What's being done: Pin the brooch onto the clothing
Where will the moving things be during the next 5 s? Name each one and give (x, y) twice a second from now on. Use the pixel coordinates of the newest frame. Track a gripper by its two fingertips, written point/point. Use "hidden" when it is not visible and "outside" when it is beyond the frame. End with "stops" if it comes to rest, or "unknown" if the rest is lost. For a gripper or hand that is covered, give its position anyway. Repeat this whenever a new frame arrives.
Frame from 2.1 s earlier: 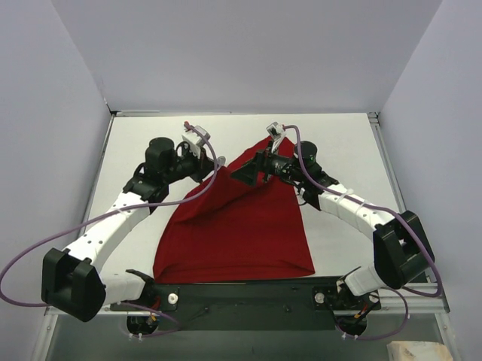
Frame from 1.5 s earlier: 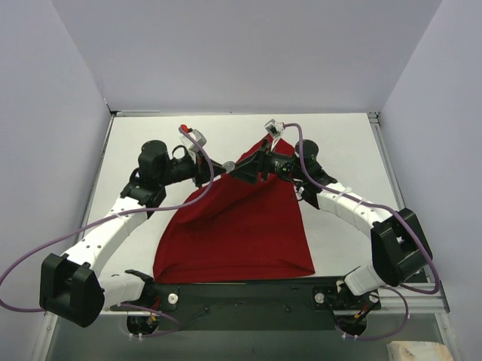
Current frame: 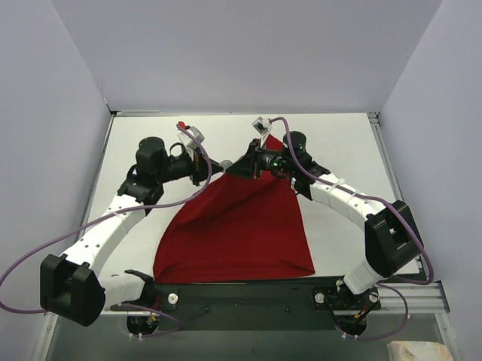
robot's left gripper: (223, 167)/(223, 167) (224, 167)/(224, 167) (227, 169)/(227, 169) (227, 170)/(227, 170) (224, 176)/(224, 176) (222, 175)/(222, 175) (221, 172)/(221, 172) (223, 172)/(223, 172) (203, 146)/(203, 146) (188, 159)/(207, 167) (163, 184)/(187, 180)
robot's right gripper: (225, 171)/(227, 169) (226, 171)/(227, 169) (228, 173)/(230, 172) (228, 174)/(230, 172) (226, 177)/(228, 176) (224, 174)/(226, 174) (224, 170)/(228, 169) (232, 160)/(243, 153) (247, 163)/(265, 159) (278, 179)/(303, 183) (298, 211)/(324, 219)

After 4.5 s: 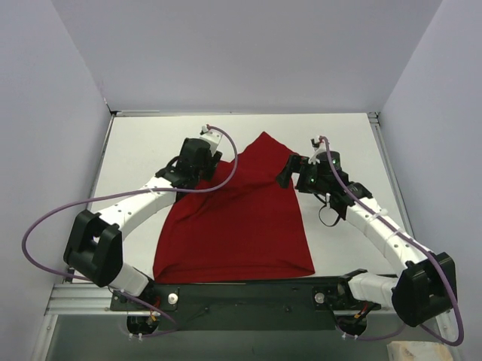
red T-shirt: (238, 219) (236, 217) (236, 217) (237, 216) (240, 211) (246, 208) (246, 208) (243, 194) (238, 167) (227, 168) (232, 153)
robot's left gripper: (189, 159)/(207, 167) (163, 180)/(188, 177) (156, 235)/(180, 225) (151, 249)/(173, 233) (156, 260)/(177, 243) (178, 276)/(198, 264) (190, 291)/(208, 281) (200, 288)/(200, 288) (192, 150)/(192, 150) (141, 102)/(141, 102) (162, 77)/(162, 77)
robot's right gripper: (276, 178)/(301, 182) (297, 208)/(324, 216) (298, 247)/(321, 258) (302, 266)/(306, 267) (315, 229)/(317, 230) (321, 219)/(322, 221) (320, 217)/(321, 219) (318, 216)/(320, 218) (315, 157)/(316, 158) (355, 127)/(357, 126) (324, 97)/(326, 97)

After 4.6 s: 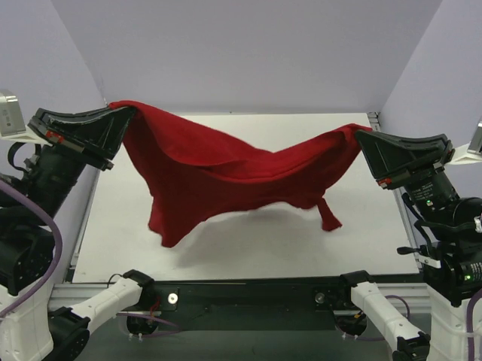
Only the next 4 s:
red T-shirt: (226, 173) (233, 149) (236, 116) (236, 109) (237, 161) (240, 170) (243, 179) (243, 182) (244, 184)
round multicoloured brooch: hidden hidden hidden hidden (209, 129) (209, 133) (210, 139) (211, 142) (212, 143)
robot's left gripper: (134, 100)/(134, 100) (161, 76)/(161, 76) (140, 29)/(140, 29) (153, 132)/(153, 132) (170, 219)/(170, 219) (174, 229)/(174, 229) (178, 243)/(178, 243) (173, 252)/(182, 245) (167, 244)/(187, 231)
robot's right gripper: (359, 125)/(360, 124) (319, 94)/(321, 94) (341, 30)/(343, 31) (327, 124)/(329, 125) (311, 219)/(313, 220) (314, 231)/(316, 232) (317, 241)/(319, 242) (315, 248)/(320, 251) (311, 227)/(334, 243)

